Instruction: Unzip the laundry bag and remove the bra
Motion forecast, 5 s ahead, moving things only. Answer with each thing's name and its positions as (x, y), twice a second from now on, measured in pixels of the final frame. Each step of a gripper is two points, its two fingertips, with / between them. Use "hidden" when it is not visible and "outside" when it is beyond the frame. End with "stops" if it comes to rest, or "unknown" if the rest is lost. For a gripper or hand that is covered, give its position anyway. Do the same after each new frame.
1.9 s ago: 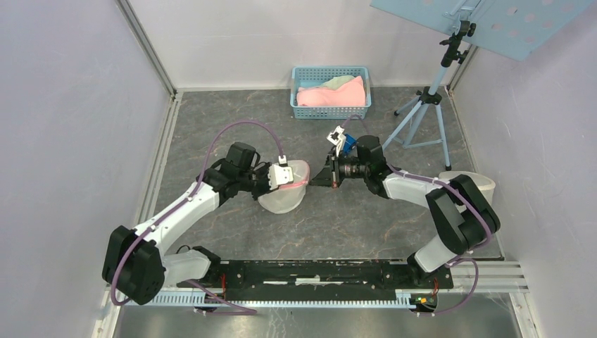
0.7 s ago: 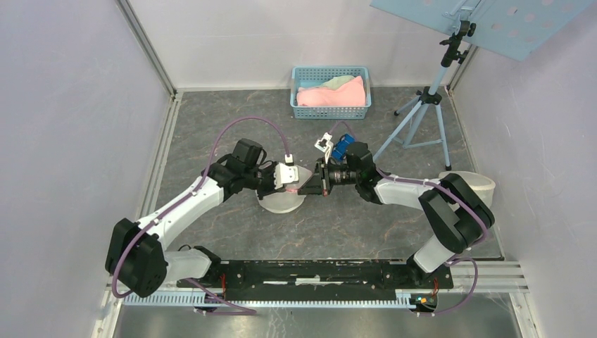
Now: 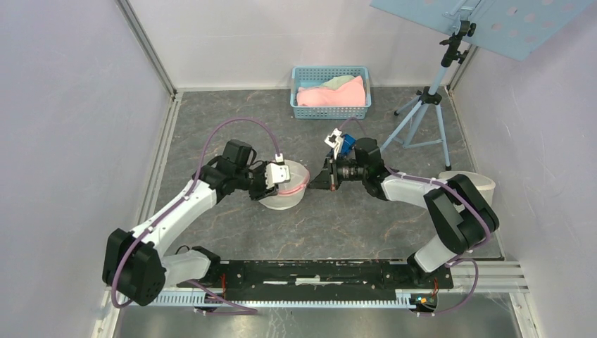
robot's left gripper: (276, 183)/(277, 193) (286, 188)/(287, 195) (282, 190)/(282, 190) (281, 186)/(283, 196) (289, 191)/(290, 196) (282, 193)/(282, 193) (281, 185)/(284, 199) (288, 185)/(290, 196) (284, 192)/(284, 192) (283, 185)/(287, 199) (288, 190)/(288, 190)

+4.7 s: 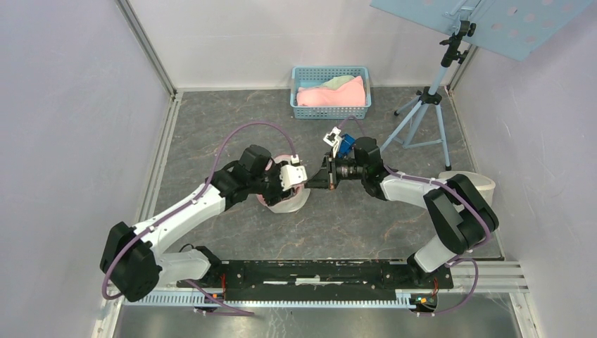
robot's left gripper: (286, 183)/(290, 197) (287, 191)/(287, 191) (286, 190)/(287, 196) (259, 172)/(265, 181) (267, 184)/(271, 199) (270, 191)/(274, 209) (270, 176)/(278, 195) (276, 177)/(283, 199) (279, 179)/(286, 202) (281, 178)/(289, 202) (287, 176)/(295, 200)
robot's right gripper: (305, 185)/(305, 185) (307, 183)/(307, 183) (304, 174)/(304, 174) (304, 164)/(304, 164) (305, 171)/(305, 171) (303, 176)/(308, 167) (309, 179)/(318, 168) (302, 197)/(310, 190) (303, 198)/(309, 195) stops

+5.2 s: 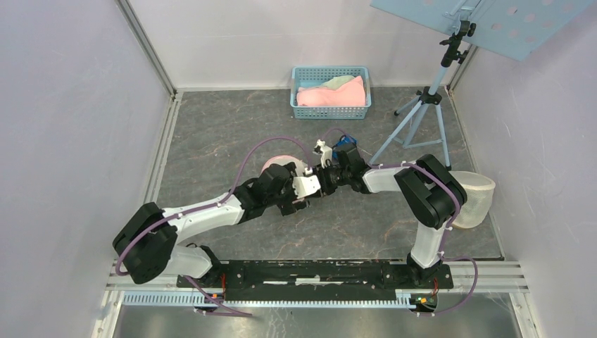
taupe bra: hidden hidden hidden (289, 185) (294, 188) (298, 178) stops
robot's left gripper: (289, 176)/(298, 200) (287, 170)/(299, 192) (286, 154)/(298, 177) (277, 136)/(284, 147) (266, 140)/(277, 155) (252, 170)/(262, 194) (262, 168)/(268, 191) (266, 161)/(269, 170) (269, 156)/(274, 170) (253, 180)/(261, 202) (262, 177)/(267, 199)
robot's right gripper: (305, 195)/(309, 193) (305, 193)/(305, 193) (307, 195)/(307, 195) (310, 199)/(310, 199) (318, 195)/(318, 195) (318, 168)/(319, 167) (317, 169)/(318, 168) (318, 169)/(318, 169) (313, 167)/(313, 166) (312, 169)/(316, 157) (311, 171)/(316, 160)

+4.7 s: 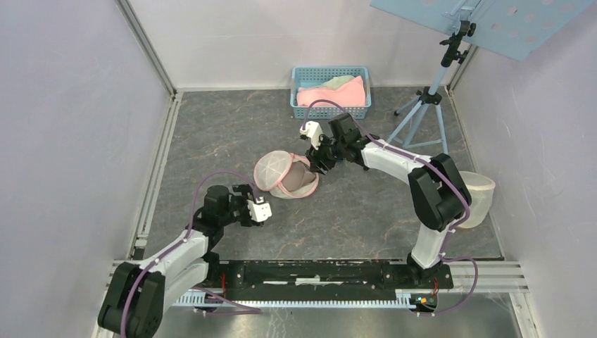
robot's left gripper: (255, 186)/(261, 208) (262, 174)/(266, 188) (266, 164)/(266, 164) (271, 151)/(271, 151) (259, 147)/(259, 147) (240, 137)/(251, 140) (255, 157)/(267, 165) (269, 175)/(281, 184) (265, 181)/(277, 189) (261, 185)/(274, 192) (259, 184)/(271, 191)
robot's right gripper: (311, 169)/(316, 158) (312, 174)/(318, 164) (314, 174)/(316, 168) (312, 169)/(312, 169) (310, 171)/(310, 171) (306, 170)/(306, 169) (310, 164)/(317, 153) (304, 183)/(311, 174) (305, 188)/(313, 180) (309, 183)/(309, 183) (299, 172)/(299, 172)

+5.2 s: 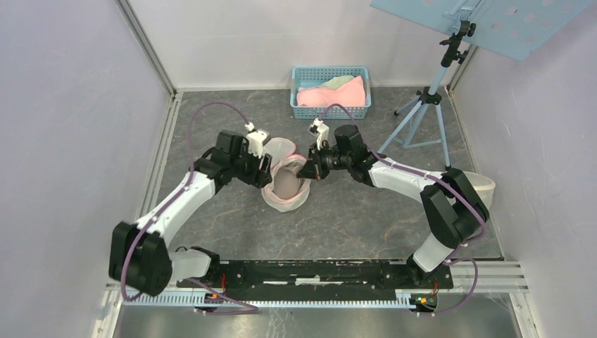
taupe bra: (288, 181) (286, 185) (286, 186) (291, 189) (292, 191) (292, 192) (291, 192) (295, 184) (301, 172) (304, 155) (292, 135)
robot's left gripper: (259, 173)/(272, 180) (280, 174)/(291, 178) (287, 172)/(296, 168) (291, 174)/(297, 166) (293, 183)/(300, 176) (303, 189)/(310, 183) (306, 188)/(315, 182) (311, 183)/(312, 182) (323, 164)/(323, 164) (311, 132)/(311, 132) (292, 116)/(292, 116)
robot's right gripper: (298, 175)/(298, 175) (294, 175)/(294, 175) (293, 177)/(293, 177) (289, 177)/(289, 177) (318, 177)/(321, 175) (318, 194)/(322, 192) (312, 196)/(316, 194) (308, 192)/(312, 191) (308, 193)/(312, 191) (308, 194)/(312, 191) (307, 189)/(316, 181)

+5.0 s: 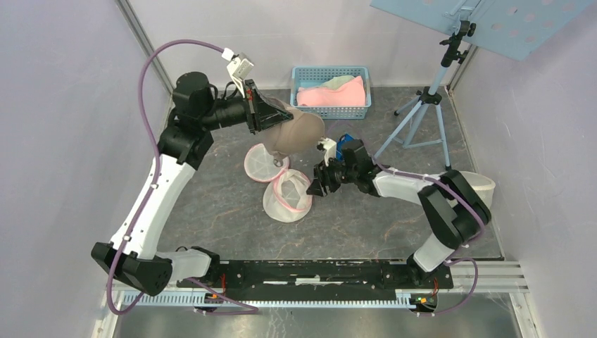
taupe bra: (293, 134) (279, 160) (281, 165) (285, 158) (279, 143) (253, 128) (255, 125) (258, 122) (263, 121) (271, 121) (294, 133)
robot's left gripper: (294, 115)/(294, 115) (280, 142)/(280, 142) (283, 147)/(283, 147) (289, 145)/(289, 145) (271, 115)/(271, 115) (255, 99)/(255, 99) (258, 96)/(258, 96) (257, 94)/(257, 94) (257, 93)/(257, 93) (259, 99)/(259, 99) (249, 116)/(268, 112)
robot's right gripper: (307, 191)/(316, 184) (316, 181)/(322, 157) (297, 178)/(298, 146) (286, 171)/(288, 149) (302, 152)/(316, 123) (285, 150)/(304, 128) (253, 139)/(277, 122) (254, 130)/(282, 118) (272, 120)/(290, 115) (289, 115)/(290, 115) (312, 103)/(312, 103)

